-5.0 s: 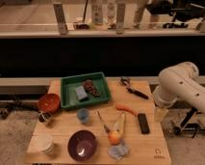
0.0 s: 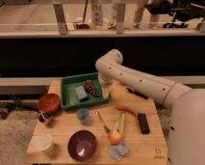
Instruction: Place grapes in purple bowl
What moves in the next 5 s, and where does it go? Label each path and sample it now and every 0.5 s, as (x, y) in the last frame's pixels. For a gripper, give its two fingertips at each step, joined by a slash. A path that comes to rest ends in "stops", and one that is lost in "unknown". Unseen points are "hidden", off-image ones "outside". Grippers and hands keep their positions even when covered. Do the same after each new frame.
robot's right gripper: (106, 95)/(100, 77) (101, 94)/(96, 76) (98, 93)/(93, 76) (97, 93)/(92, 77) (97, 94)/(92, 78) (97, 95)/(92, 79) (97, 96)/(92, 80) (97, 96)/(92, 81) (96, 94)/(93, 87) (94, 89)/(94, 88) (94, 84)/(94, 83)

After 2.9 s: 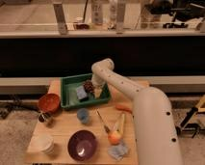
robot's right gripper: (97, 96)/(92, 80) (97, 96)/(92, 81) (96, 94)/(93, 86) (94, 90)/(94, 89) (94, 84)/(94, 83) (95, 86)/(94, 81) (96, 86)/(94, 79) (97, 86)/(95, 77) (98, 87)/(95, 75) (100, 88)/(96, 72) (98, 89)/(93, 73)

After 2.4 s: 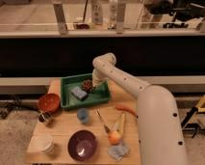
robot's right gripper: (95, 86)/(93, 81) (95, 86)/(94, 79) (96, 86)/(94, 78) (97, 87)/(95, 76) (99, 87)/(96, 73) (98, 89)/(94, 73) (97, 90)/(93, 75) (96, 92)/(92, 76) (95, 93)/(92, 78) (95, 94)/(91, 79) (94, 95)/(90, 80)

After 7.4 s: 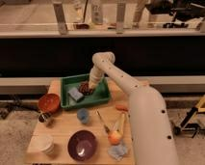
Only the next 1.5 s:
robot's right gripper: (91, 88)/(89, 83) (90, 85)/(89, 83) (91, 87)/(88, 81) (94, 92)/(85, 78)

